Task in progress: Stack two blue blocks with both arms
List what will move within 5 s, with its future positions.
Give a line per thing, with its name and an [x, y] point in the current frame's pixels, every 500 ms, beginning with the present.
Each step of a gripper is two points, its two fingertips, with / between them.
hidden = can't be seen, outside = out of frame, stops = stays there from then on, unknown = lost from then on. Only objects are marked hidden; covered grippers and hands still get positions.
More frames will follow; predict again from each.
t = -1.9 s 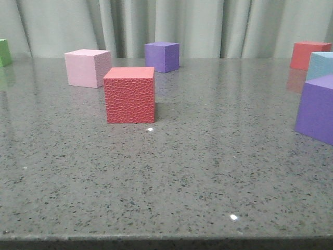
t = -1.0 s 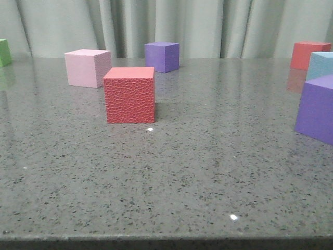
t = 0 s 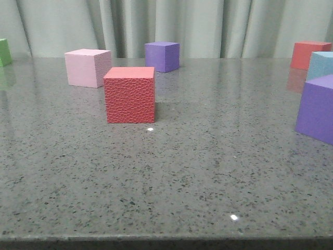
light blue block: [327, 71] [327, 71] [327, 71] [327, 71] [327, 71] [327, 71] [327, 71] [327, 71] [325, 70] [308, 56] [279, 40]
robot's right gripper: outside outside outside outside outside outside [319, 42]/outside [310, 62]/outside [312, 70]/outside [314, 70]/outside [253, 36]/[281, 39]

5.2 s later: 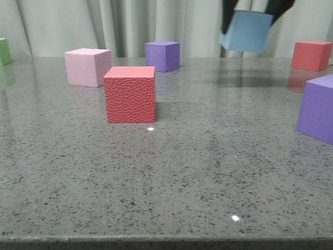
light blue block: [247, 31] [193, 37] [159, 50] [149, 63] [144, 71] stops
robot's right gripper: [223, 30]/[251, 34] [171, 33]/[199, 39] [140, 46]/[167, 53] [136, 53]/[163, 60] [127, 51]/[160, 61] [125, 38]/[158, 49] [122, 5]/[156, 18] outside outside outside outside

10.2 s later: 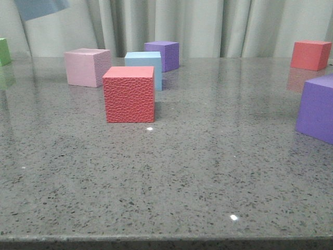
light blue block: [41, 1] [92, 0] [118, 12] [132, 22] [136, 27] [140, 32] [143, 36] [146, 37] stops
robot's left gripper: outside outside outside [115, 5]/outside [117, 6]/outside [114, 7]/outside [114, 7]/outside [123, 5]/outside outside outside outside

